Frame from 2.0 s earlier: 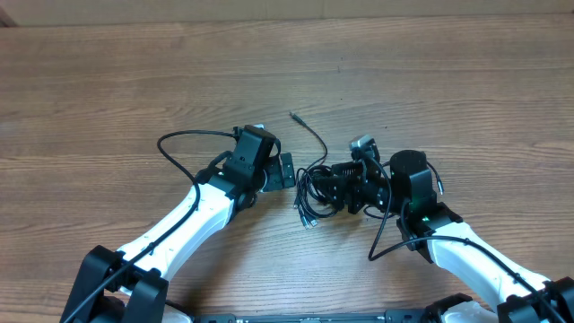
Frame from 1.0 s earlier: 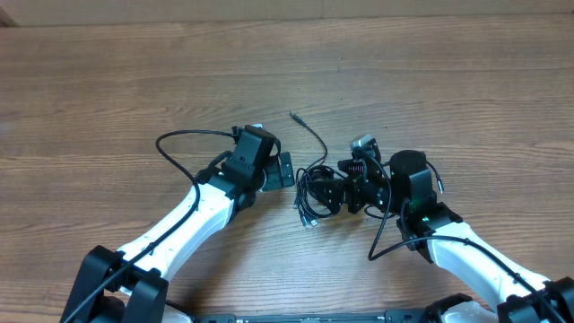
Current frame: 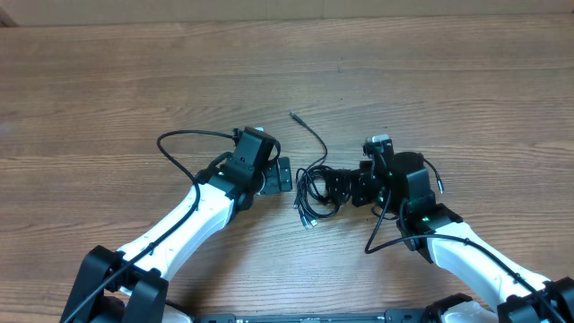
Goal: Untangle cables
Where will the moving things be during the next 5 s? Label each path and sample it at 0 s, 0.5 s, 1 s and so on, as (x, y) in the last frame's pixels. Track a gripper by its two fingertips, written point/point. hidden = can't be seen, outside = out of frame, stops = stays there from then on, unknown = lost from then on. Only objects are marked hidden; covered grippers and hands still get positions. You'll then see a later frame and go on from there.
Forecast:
tangled black cable bundle: (320, 187) (321, 187) (322, 187) (322, 187) (322, 187) (319, 188) (312, 192) (306, 191) (292, 176) (288, 157) (299, 146)
robot's left gripper: (245, 175)/(285, 172) (273, 180)/(310, 189) (277, 170)/(315, 187) (275, 168)/(311, 189) (287, 164)/(321, 186) (291, 171)/(315, 187) (302, 179)/(303, 179) (299, 173)/(300, 173) (279, 167)/(280, 167) (270, 137)/(270, 137) (279, 116)/(279, 116)
robot's right gripper: (327, 173)/(360, 165) (354, 159)/(387, 166) (358, 155)/(391, 164) (358, 153)/(391, 162) (358, 153)/(391, 162) (359, 152)/(391, 162) (359, 152)/(391, 162) (347, 156)/(377, 163) (333, 164)/(353, 157) (338, 151)/(356, 132) (340, 139)/(348, 136)

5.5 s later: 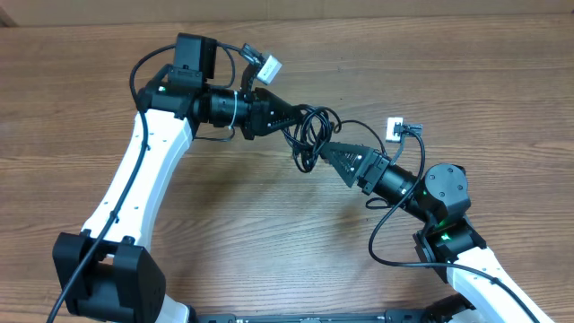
tangled black cable bundle: (310, 135) (320, 143) (326, 149) (324, 150) (317, 152) (278, 144) (268, 138) (275, 140) (287, 141) (299, 143) (306, 144)
robot's left gripper: (300, 116)/(300, 116) (317, 127)/(317, 127) (322, 130)/(322, 130) (312, 132)/(312, 132) (304, 133)/(304, 133) (257, 125)/(257, 125) (248, 123)/(249, 123) (263, 123)/(263, 123) (280, 123)/(280, 123) (290, 124)/(290, 124) (297, 126)/(297, 126)
robot's right gripper: (323, 147)/(334, 146) (327, 145)/(334, 145) (330, 145)/(332, 145) (331, 146)/(332, 146) (330, 148)/(330, 148) (331, 152)/(331, 152) (331, 149)/(335, 151) (328, 148)/(338, 152) (330, 152)/(338, 156) (336, 147)/(342, 150) (336, 148)/(342, 150)

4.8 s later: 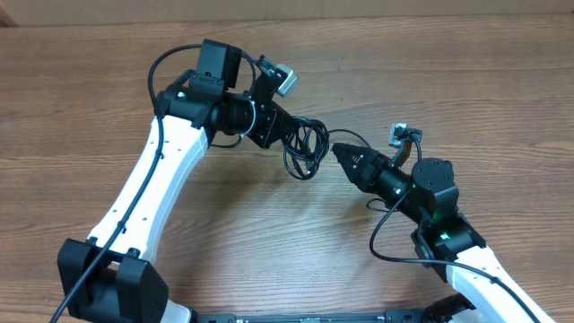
tangled black cable bundle: (306, 144) (306, 145) (307, 144) (315, 144) (327, 147) (329, 147) (329, 147) (326, 149) (324, 147) (324, 137) (323, 130)
robot's left gripper: (296, 125)/(296, 125) (297, 126)/(297, 126) (296, 128)/(296, 128) (307, 127)/(308, 127) (321, 129)/(321, 130) (323, 131)/(323, 131) (319, 134)/(320, 134) (299, 134)/(310, 136) (279, 121)/(298, 122) (279, 128)/(299, 128) (278, 130)/(299, 130)
robot's right gripper: (336, 147)/(342, 150) (336, 148)/(342, 151) (334, 150)/(340, 152) (329, 155)/(335, 157) (329, 155)/(336, 156) (333, 154)/(335, 154) (334, 154)/(335, 154) (333, 154)/(334, 154) (335, 153)/(335, 153) (333, 136)/(336, 133) (334, 134)/(334, 133)

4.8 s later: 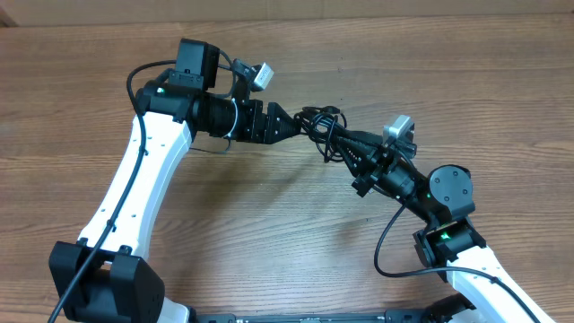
tangled black cable bundle: (324, 130) (321, 131) (321, 130) (323, 129) (321, 131) (321, 132) (320, 135) (321, 141) (316, 156) (319, 155) (342, 130)
robot's left gripper: (279, 129)/(299, 129) (278, 130)/(299, 130) (279, 130)/(299, 130) (275, 133)/(296, 132) (249, 136)/(275, 137) (226, 133)/(245, 135) (226, 132)/(241, 132) (236, 108)/(257, 109) (267, 105)/(287, 115) (273, 105)/(292, 120) (281, 108)/(303, 127)
robot's right gripper: (334, 134)/(335, 133) (334, 133)/(334, 133) (339, 127)/(339, 127) (343, 126)/(343, 126) (344, 126)/(344, 126) (344, 126)/(344, 126) (339, 127)/(339, 127) (335, 131)/(335, 131) (327, 145)/(328, 144) (327, 145)/(327, 145) (353, 119)/(354, 119)

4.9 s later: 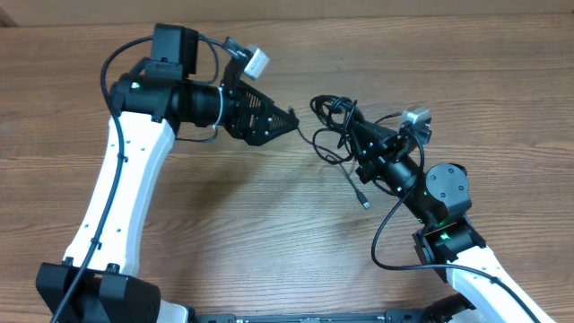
robot's left gripper: (276, 106)/(298, 124) (311, 114)/(336, 143) (327, 101)/(351, 138) (333, 99)/(352, 131) (337, 107)/(349, 124) (341, 112)/(355, 127) (307, 100)/(345, 129) (309, 107)/(345, 136) (314, 120)/(347, 146) (325, 116)/(357, 145) (330, 114)/(361, 144)

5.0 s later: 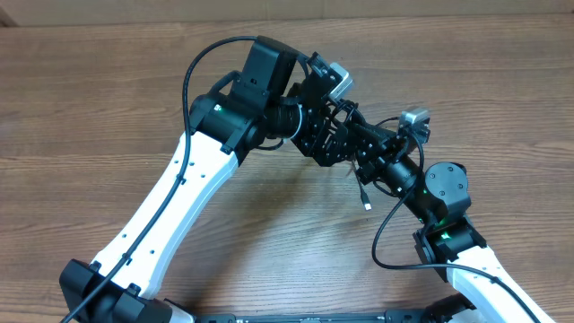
tangled black cable bundle: (345, 132) (345, 132) (345, 132) (345, 132) (345, 132) (345, 133) (345, 133) (345, 134) (342, 136) (333, 144) (310, 148)
robot's left gripper: (330, 114)/(361, 144) (314, 115)/(350, 145) (315, 116)/(350, 148) (327, 117)/(361, 146) (333, 109)/(366, 140) (334, 111)/(355, 129) (337, 116)/(353, 130) (341, 118)/(350, 125) (345, 121)/(346, 121) (322, 122)/(322, 122) (299, 132)/(300, 132)
robot's right gripper: (350, 123)/(351, 123) (349, 124)/(350, 123) (349, 124)/(350, 123) (349, 124)/(350, 123) (350, 123)/(351, 123) (349, 124)/(351, 123) (350, 124)/(351, 123) (350, 124)/(352, 124) (350, 125)/(351, 125) (344, 134)/(347, 133) (334, 140)/(356, 132)

